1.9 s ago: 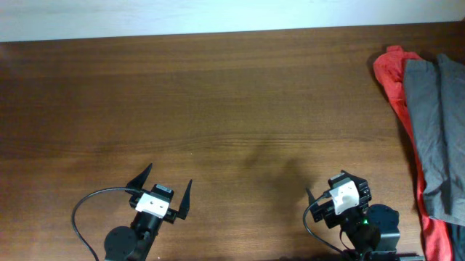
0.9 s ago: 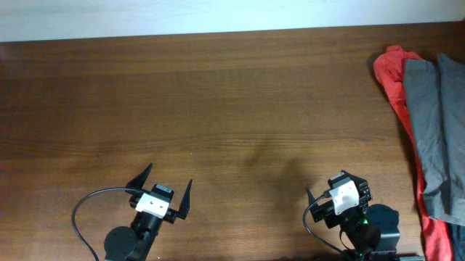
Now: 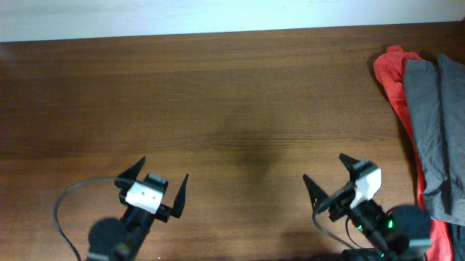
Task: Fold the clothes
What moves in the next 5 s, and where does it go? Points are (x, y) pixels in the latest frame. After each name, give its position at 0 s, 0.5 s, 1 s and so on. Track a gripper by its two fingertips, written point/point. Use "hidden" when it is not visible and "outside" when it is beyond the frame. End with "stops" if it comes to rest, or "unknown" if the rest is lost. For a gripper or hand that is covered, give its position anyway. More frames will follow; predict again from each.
grey shorts: (445, 138) (445, 138) (445, 138) (445, 138) (437, 134) (385, 126) (311, 149) (311, 149) (301, 146) (262, 136) (201, 123)
robot's left gripper: (145, 158)/(185, 174) (155, 109)/(194, 126) (163, 106)/(199, 122) (164, 92)/(201, 109) (161, 92)/(198, 108) (126, 88)/(172, 99) (89, 100)/(144, 108) (173, 83)/(177, 84) (232, 112)/(232, 112) (143, 110)/(143, 110) (123, 124)/(123, 124)
robot's right gripper: (306, 173)/(341, 155) (298, 144)/(327, 140) (387, 96)/(417, 117) (437, 108)/(461, 133) (443, 126)/(443, 126) (325, 83)/(325, 84) (196, 164)/(210, 150) (310, 112)/(318, 114) (318, 116)/(325, 118) (315, 116)/(322, 117) (290, 139)/(290, 139)

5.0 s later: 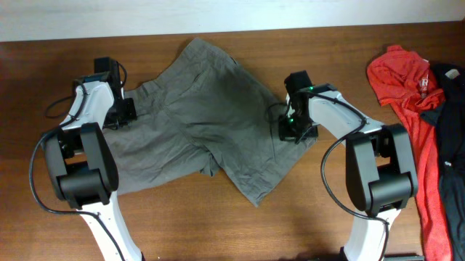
grey shorts: (201, 123) (198, 121) (196, 119) (193, 117) (211, 110) (226, 105) (229, 104) (230, 106) (235, 112) (242, 120) (242, 120)
robot's left gripper: (123, 124)/(123, 124) (123, 126)/(126, 125) (112, 103)/(125, 101) (100, 97)/(119, 93) (98, 91)/(121, 87) (95, 93)/(125, 88) (100, 96)/(130, 90) (102, 98)/(132, 92) (102, 96)/(132, 91) (112, 94)/(140, 91) (178, 128)/(182, 128)
robot's right gripper: (290, 139)/(290, 139) (322, 92)/(324, 92) (291, 99)/(302, 101) (284, 157)/(284, 157) (307, 111)/(307, 111) (318, 77)/(330, 85) (280, 142)/(297, 144) (273, 133)/(286, 132) (298, 145)/(298, 145) (294, 119)/(294, 119) (265, 94)/(266, 94)

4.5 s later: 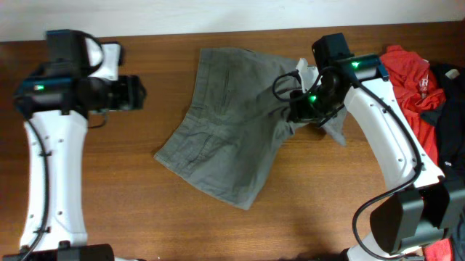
grey shorts: (243, 120) (242, 120) (241, 121) (235, 117) (229, 112) (233, 113) (237, 119) (240, 124) (241, 124) (258, 129) (263, 137)
robot's left gripper: (119, 94)/(145, 93) (178, 128)/(183, 129) (181, 141)/(186, 142) (181, 140)/(186, 141) (179, 138)/(188, 140) (178, 137)/(189, 139) (177, 138)/(189, 140) (176, 138)/(188, 140) (176, 136)/(188, 138) (176, 136)/(189, 138) (171, 138)/(188, 141)
robot's right gripper: (291, 117)/(292, 117) (262, 95)/(264, 95) (281, 127)/(296, 129) (216, 116)/(218, 115) (261, 135)/(275, 137) (226, 156)/(245, 158) (271, 167)/(271, 167) (277, 173)/(309, 173) (276, 175)/(280, 176) (322, 203)/(322, 203) (302, 198)/(333, 202)

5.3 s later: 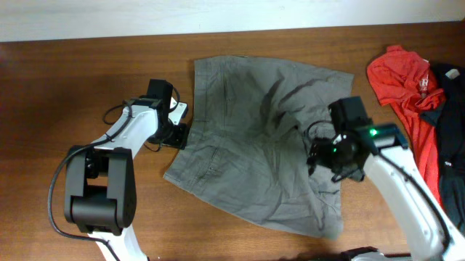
grey shorts: (265, 141) (268, 142) (277, 145) (263, 142) (234, 134) (233, 134) (236, 136) (239, 139) stops
robot's left gripper: (168, 139)/(186, 143) (196, 139)/(198, 139) (197, 139)/(205, 141) (192, 134)/(192, 134) (144, 131)/(150, 129) (146, 130)/(151, 129) (150, 132)/(157, 130) (148, 130)/(156, 128) (123, 122)/(137, 119) (129, 165)/(144, 160) (129, 169)/(146, 163)
robot's right gripper: (314, 158)/(343, 168) (325, 156)/(343, 162) (352, 165)/(353, 165) (349, 164)/(349, 164) (319, 144)/(339, 151) (317, 138)/(317, 138) (322, 156)/(333, 160) (332, 175)/(343, 181) (315, 169)/(336, 177) (296, 226)/(319, 239) (295, 224)/(300, 228)

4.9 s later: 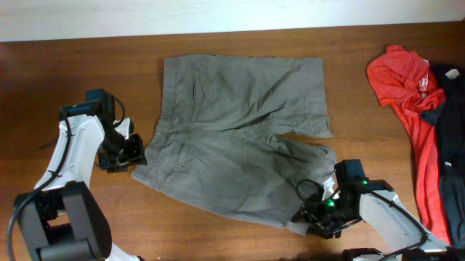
grey shorts: (240, 139) (244, 138) (246, 135) (248, 132) (250, 129) (253, 125) (251, 115) (244, 110) stops
robot's left gripper: (129, 169)/(146, 163) (128, 169)/(145, 163) (143, 192)/(162, 183) (157, 188)/(157, 188) (132, 182)/(133, 182) (134, 153)/(134, 153) (146, 108)/(146, 108) (142, 97)/(142, 97) (128, 91)/(152, 86) (152, 94)/(159, 93) (145, 95)/(166, 94)
robot's right gripper: (292, 221)/(303, 230) (315, 215)/(316, 215) (327, 203)/(327, 203) (330, 200)/(330, 200) (353, 160)/(353, 160) (351, 103)/(351, 103) (330, 54)/(330, 54) (310, 57)/(311, 57) (299, 64)/(317, 68) (305, 102)/(306, 102) (314, 123)/(334, 127)

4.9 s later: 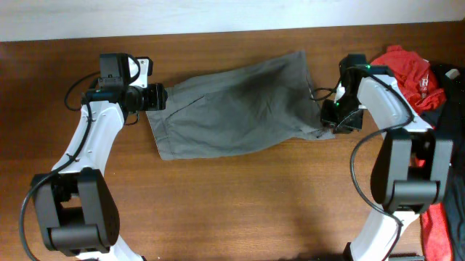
robot's left gripper: (146, 95)/(166, 94) (145, 96)/(167, 95) (145, 96)/(167, 95) (179, 101)/(186, 102) (177, 95)/(184, 95) (150, 80)/(176, 80) (187, 103)/(188, 103) (188, 120)/(190, 120) (187, 97)/(192, 97) (204, 102)/(207, 102) (195, 102)/(202, 103)
robot's right gripper: (323, 129)/(333, 132) (309, 116)/(322, 117) (335, 129)/(336, 129) (335, 148)/(335, 148) (337, 150)/(340, 151) (328, 117)/(336, 120) (257, 121)/(259, 121) (311, 135)/(313, 135) (321, 102)/(321, 102) (264, 105)/(264, 105) (332, 101)/(333, 102)

